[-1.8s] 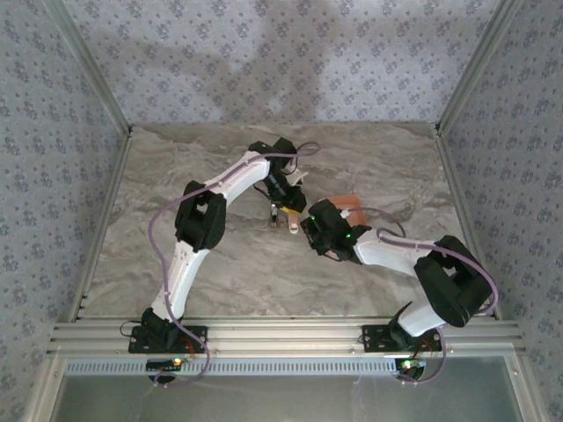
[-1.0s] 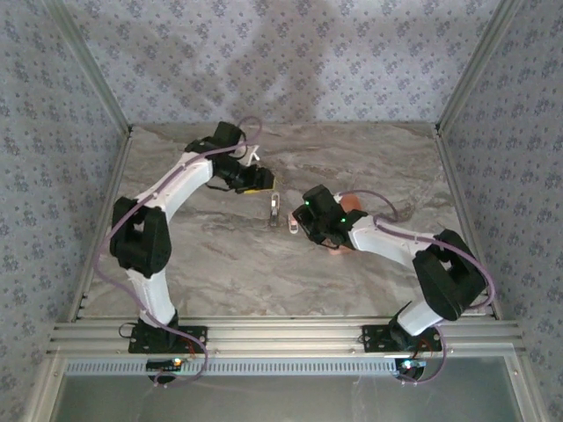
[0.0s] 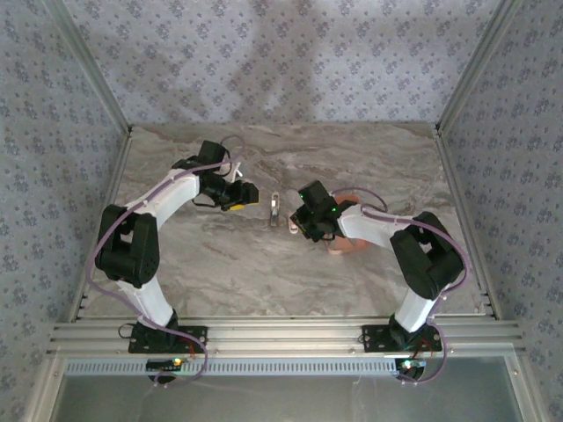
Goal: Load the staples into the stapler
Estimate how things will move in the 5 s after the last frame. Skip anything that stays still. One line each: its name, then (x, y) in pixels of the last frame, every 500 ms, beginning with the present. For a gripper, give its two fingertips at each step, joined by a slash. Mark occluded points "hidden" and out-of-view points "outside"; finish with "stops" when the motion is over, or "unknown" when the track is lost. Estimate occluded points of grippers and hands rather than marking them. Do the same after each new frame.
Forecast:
small pink stapler: (294, 222) (294, 222) (294, 222) (294, 222) (294, 222) (294, 222) (300, 200) stops
robot's left gripper: (244, 206)/(258, 202) (244, 207)/(257, 203) (244, 208)/(257, 204) (237, 207)/(254, 201) (224, 213)/(243, 205) (224, 212)/(242, 204) (220, 211)/(239, 203) (216, 206)/(235, 198) (216, 203)/(235, 195) (223, 200)/(241, 192) (230, 196)/(248, 187)
robot's right gripper: (295, 221)/(300, 228) (295, 226)/(297, 228) (296, 226)/(300, 231) (291, 206)/(303, 211) (291, 222)/(304, 224) (291, 226)/(299, 227) (300, 206)/(304, 207) (298, 201)/(303, 202) (296, 195)/(307, 195) (325, 208)/(335, 211) (342, 222)/(353, 225)

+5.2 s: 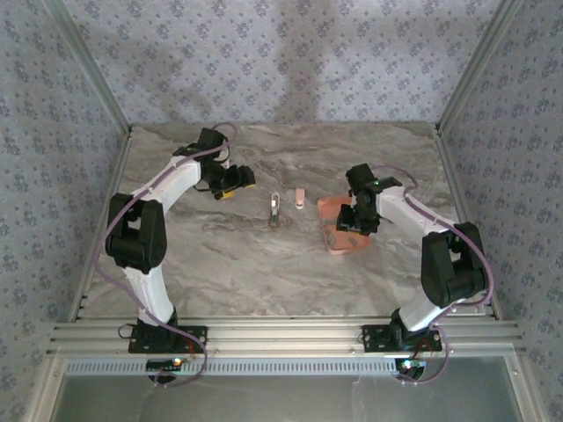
grey staple strip: (353, 241) (353, 241) (353, 241) (353, 241) (353, 241) (351, 234) (349, 226) (347, 217) hidden hidden hidden
robot's left gripper: (234, 194)/(252, 185) (233, 201)/(252, 193) (232, 203)/(251, 194) (232, 204)/(251, 195) (232, 205)/(251, 195) (233, 205)/(251, 195) (233, 205)/(251, 195) (226, 197)/(247, 187) (203, 184)/(225, 174) (204, 197)/(225, 188) (206, 199)/(226, 189)
robot's right gripper: (342, 230)/(353, 232) (341, 234)/(352, 235) (338, 227)/(348, 226) (344, 237)/(354, 234) (347, 240)/(355, 237) (350, 243)/(355, 240) (351, 237)/(354, 236) (347, 219)/(350, 219) (308, 219)/(311, 219) (284, 215)/(288, 215) (274, 221)/(277, 221)

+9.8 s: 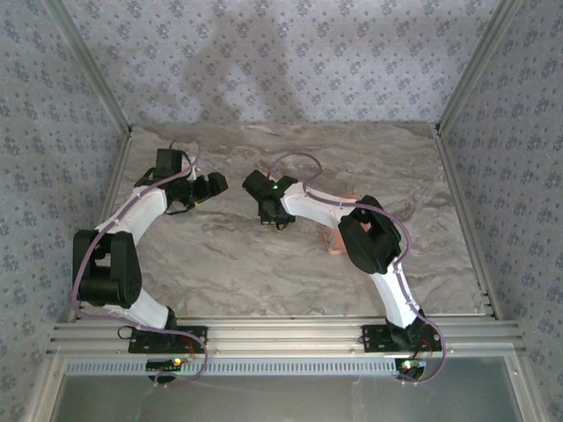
robot's left gripper: (207, 197)/(225, 187) (205, 198)/(224, 188) (212, 200)/(234, 196) (211, 208)/(232, 204) (211, 206)/(232, 200) (211, 210)/(232, 204) stops
robot's right gripper: (276, 217)/(279, 217) (279, 213)/(282, 212) (304, 228)/(307, 227) (301, 235)/(304, 235) (297, 242)/(300, 241) (296, 244)/(302, 242) (295, 239)/(302, 237) (294, 242)/(301, 240) (296, 242)/(300, 241) (288, 212)/(291, 211) (275, 211)/(278, 210)

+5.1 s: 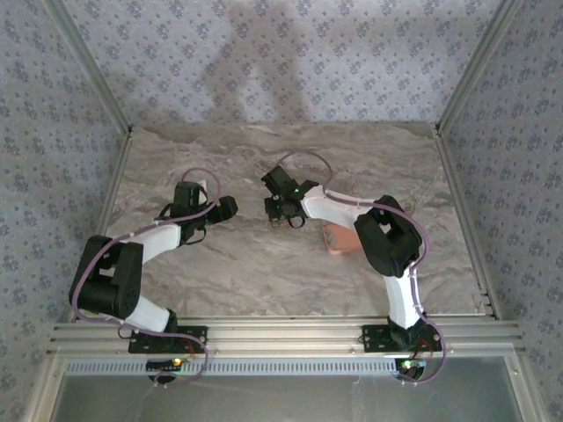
robot's left gripper: (214, 212)/(234, 205) (214, 214)/(234, 206) (215, 215)/(234, 207) (215, 215)/(234, 207) (215, 214)/(235, 207) (215, 214)/(235, 207) (217, 209)/(237, 201) (224, 206)/(244, 199) (233, 199)/(250, 193) (253, 190)/(267, 185) (272, 196)/(284, 192)
robot's right gripper: (274, 211)/(278, 211) (272, 212)/(276, 211) (274, 214)/(277, 214) (275, 214)/(277, 214) (275, 214)/(278, 214) (274, 215)/(279, 215) (274, 212)/(283, 211) (281, 210)/(289, 211) (279, 216)/(285, 217) (286, 219)/(293, 222) (282, 226)/(288, 230)

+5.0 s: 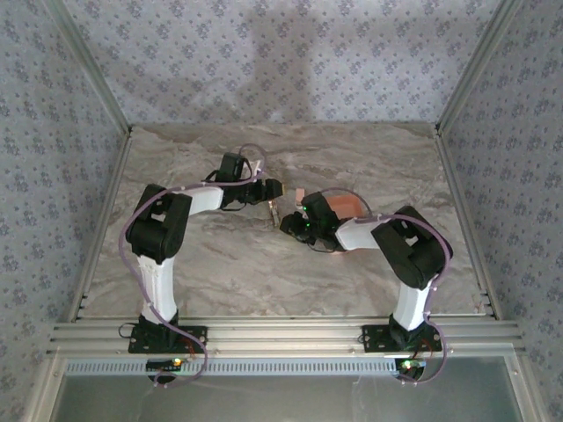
robot's left gripper: (272, 196)/(284, 192) (277, 196)/(286, 193) (282, 202)/(290, 201) (271, 216)/(280, 213) (269, 231)/(275, 228) (270, 231)/(274, 229) (270, 230)/(274, 228) (270, 230)/(274, 228) (268, 230)/(273, 229) (259, 226)/(263, 224) (256, 228)/(261, 226)
robot's right gripper: (282, 226)/(287, 230) (281, 226)/(286, 229) (282, 226)/(286, 228) (294, 212)/(301, 215) (289, 185)/(297, 188) (283, 193)/(289, 195) (278, 198)/(285, 200) (274, 208)/(282, 208) (278, 208)/(287, 208) (270, 214)/(276, 213) (272, 220)/(276, 219)

